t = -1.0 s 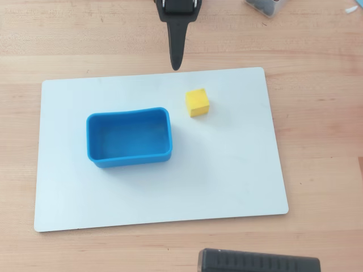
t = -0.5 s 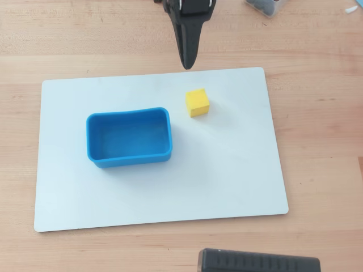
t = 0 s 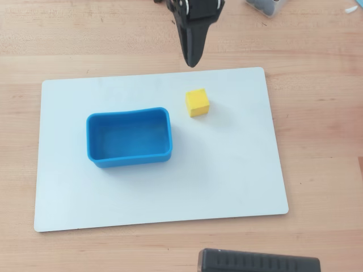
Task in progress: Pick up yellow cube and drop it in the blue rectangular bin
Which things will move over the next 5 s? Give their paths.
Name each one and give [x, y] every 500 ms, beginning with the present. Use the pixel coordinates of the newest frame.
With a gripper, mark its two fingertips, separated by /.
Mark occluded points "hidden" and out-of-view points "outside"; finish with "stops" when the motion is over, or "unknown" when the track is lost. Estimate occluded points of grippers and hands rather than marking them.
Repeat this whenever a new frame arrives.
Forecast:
yellow cube: [197, 103] [197, 103] [197, 103] [197, 103] [196, 100] [195, 97] [195, 92] [180, 94] [143, 116] [142, 125] [141, 134]
gripper: [192, 67]/[192, 67] [194, 77]/[194, 77] [194, 85]/[199, 97] [196, 90]/[202, 106] [195, 91]/[200, 108] [196, 95]/[199, 105] [199, 90]/[202, 100] [183, 91]/[184, 102] [143, 114]/[141, 126] [137, 121]/[134, 134] [147, 120]/[145, 135]

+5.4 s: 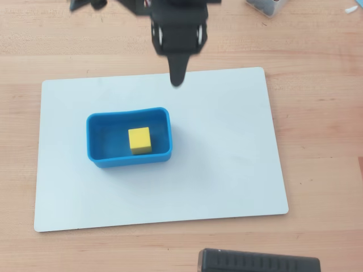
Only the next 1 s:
gripper: [178, 81]/[178, 85] [172, 56]/[172, 56] [170, 65]/[170, 65]

